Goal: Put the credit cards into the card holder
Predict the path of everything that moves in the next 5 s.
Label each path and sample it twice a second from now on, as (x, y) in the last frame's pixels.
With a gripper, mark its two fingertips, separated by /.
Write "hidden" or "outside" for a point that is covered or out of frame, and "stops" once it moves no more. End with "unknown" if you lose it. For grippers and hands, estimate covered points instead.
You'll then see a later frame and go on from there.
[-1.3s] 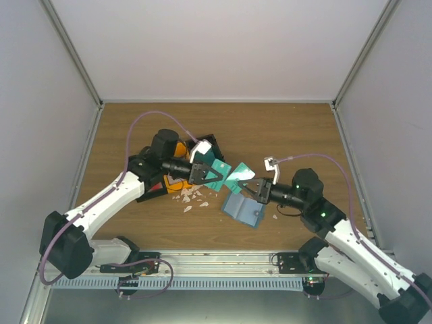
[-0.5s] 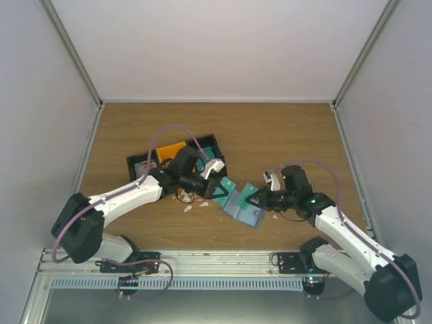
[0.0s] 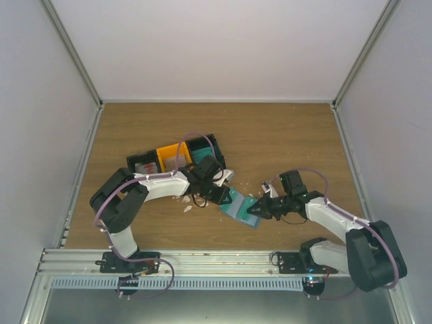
teal credit card: (228, 199) (227, 199) (225, 199) (224, 199) (223, 199) (222, 199) (222, 200) (221, 200) (220, 200) (217, 199) (215, 199)
teal credit card: (247, 208) (245, 208) (244, 208) (242, 208) (241, 207) (239, 207) (237, 207) (234, 206) (231, 205) stops
robot's left gripper: (230, 201)/(231, 202) (225, 200)/(226, 200) (222, 200)/(223, 200) (222, 200)/(223, 200) (221, 200)/(222, 200) (222, 199)/(223, 200) (221, 203)/(221, 203) (221, 203)/(222, 203) (221, 203)/(222, 203) (218, 197)/(219, 198) (214, 202)/(215, 202)
robot's right gripper: (248, 211)/(248, 212) (247, 210)/(247, 211) (245, 211)/(245, 212) (242, 210)/(243, 210) (241, 208)/(241, 208) (237, 208)/(238, 209) (235, 207)/(236, 209) (239, 205)/(242, 207) (236, 206)/(237, 207) (235, 206)/(235, 206) (233, 205)/(233, 205)

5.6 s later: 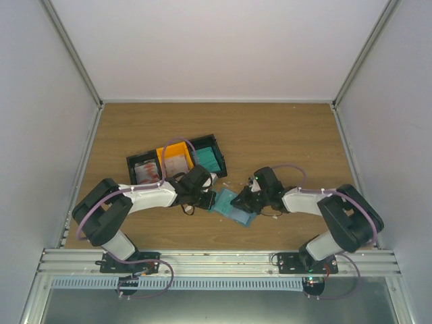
teal credit card: (215, 200) (217, 193) (219, 195) (223, 194) (230, 194) (238, 197) (241, 200) (242, 204) (241, 206) stops
teal credit card: (225, 202) (227, 201) (228, 202) (229, 203) (232, 206) (234, 208) (235, 208) (236, 207) (236, 207) hidden hidden
blue card holder: (234, 208) (235, 207) (235, 207) (236, 208) (241, 208) stops
robot's left gripper: (213, 202)/(214, 203) (219, 196)/(219, 196) (223, 197)/(223, 198) (227, 196)/(228, 197) (232, 197)/(233, 197) (243, 200)/(243, 200) (245, 202)/(246, 202) (246, 206)/(247, 206) (243, 208)/(247, 207) (241, 208)/(243, 207) (240, 205)/(243, 205)
robot's right gripper: (231, 203)/(234, 205) (248, 198)/(257, 203) (246, 221)/(258, 224) (249, 214)/(259, 216) (262, 208)/(264, 208) (262, 202)/(273, 203) (256, 213)/(266, 215) stops

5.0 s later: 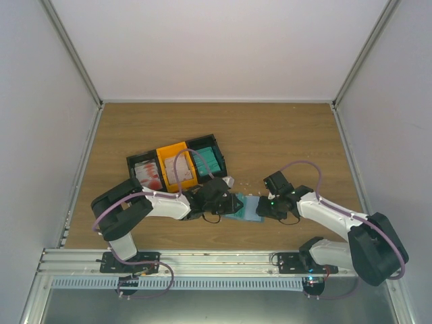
blue card holder: (244, 208) (243, 207) (241, 207) (240, 207) (240, 207) (240, 207) (239, 207) (239, 208) (236, 208) (232, 209) (230, 208)
robot's left gripper: (240, 205)/(243, 205) (239, 205)/(239, 205) (241, 205)/(241, 205) (240, 205)/(241, 204) (242, 204)/(243, 204) (243, 205)/(244, 204) (242, 205)/(242, 205) (241, 205)/(242, 205) (237, 206)/(237, 206) (232, 206)/(232, 206) (232, 206)/(233, 206)
robot's right gripper: (257, 211)/(266, 213) (257, 211)/(265, 212) (256, 209)/(262, 211) (255, 209)/(261, 211) (255, 209)/(261, 211) (255, 209)/(260, 211) (255, 209)/(260, 211) (254, 209)/(259, 211) (253, 211)/(256, 212) (250, 214)/(252, 215) (247, 215)/(249, 216)

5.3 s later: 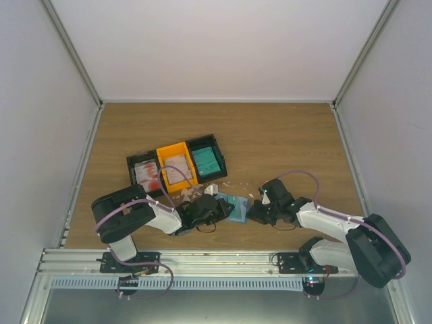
teal credit card: (234, 208) (233, 210) (233, 213) (234, 213) (234, 213) (233, 212) (233, 212) (233, 211) (239, 204) (242, 202) hidden
blue card holder: (229, 208) (228, 210) (227, 213) (227, 213) (227, 213) (227, 213) (227, 213) (228, 213) (237, 205) (240, 202) (240, 202)
robot's left gripper: (233, 207)/(234, 207) (231, 211)/(231, 211) (231, 213)/(233, 212) (226, 216)/(235, 214) (224, 211)/(229, 211) (226, 215)/(227, 215) (227, 215)/(228, 215) (228, 215)/(229, 215) (222, 203)/(231, 203) (201, 193)/(213, 192) (194, 186)/(207, 184)
robot's right gripper: (247, 216)/(249, 217) (246, 215)/(248, 216) (245, 215)/(247, 216) (245, 215)/(247, 216) (248, 209)/(254, 211) (244, 211)/(248, 212) (240, 214)/(245, 215) (238, 215)/(240, 215) (245, 207)/(246, 207) (241, 205)/(249, 205) (226, 202)/(237, 202)

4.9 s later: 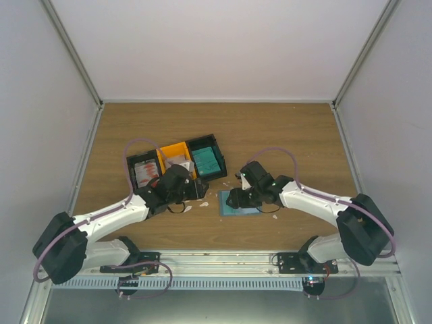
robot's left gripper: (195, 187)/(208, 185) (188, 179)/(202, 178) (171, 156)/(183, 157) (183, 165)/(187, 166) (183, 169)/(188, 172) (182, 167)/(191, 171) (182, 171)/(190, 175) (179, 169)/(188, 173) (178, 167)/(189, 173) (183, 169)/(190, 172) (189, 171)/(194, 173)
robot's right gripper: (227, 203)/(238, 202) (229, 197)/(240, 196) (229, 186)/(241, 184) (218, 187)/(228, 185) (214, 183)/(224, 181) (217, 178)/(227, 177) (216, 173)/(225, 173) (217, 169)/(226, 169) (216, 169)/(225, 168) (214, 168)/(223, 168) (212, 167)/(221, 168)

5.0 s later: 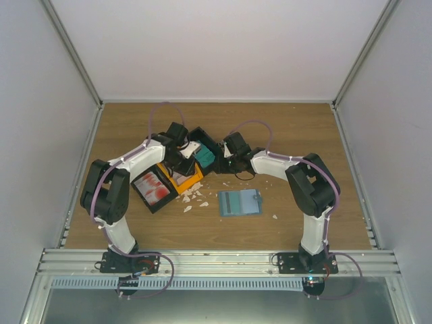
white credit card with pink pattern: (180, 171) (180, 172) (180, 172) (184, 164) (197, 157) (211, 158) (215, 161) (229, 170) (243, 185) (242, 192) (242, 200)
robot's left gripper: (189, 171)/(195, 174) (189, 178)/(196, 180) (188, 178)/(191, 179) (185, 166)/(186, 167) (198, 147)/(198, 148) (207, 155)/(207, 155) (207, 156)/(207, 156) (202, 168)/(210, 168) (220, 198)/(227, 199) (219, 200)/(227, 201) (220, 203)/(223, 204)
robot's right gripper: (212, 167)/(221, 168) (212, 167)/(221, 168) (212, 168)/(220, 168) (212, 167)/(222, 168) (214, 159)/(226, 156) (218, 162)/(221, 160) (218, 162)/(218, 162) (237, 166)/(238, 166) (248, 194)/(248, 194) (248, 201)/(248, 201) (245, 199)/(245, 199)

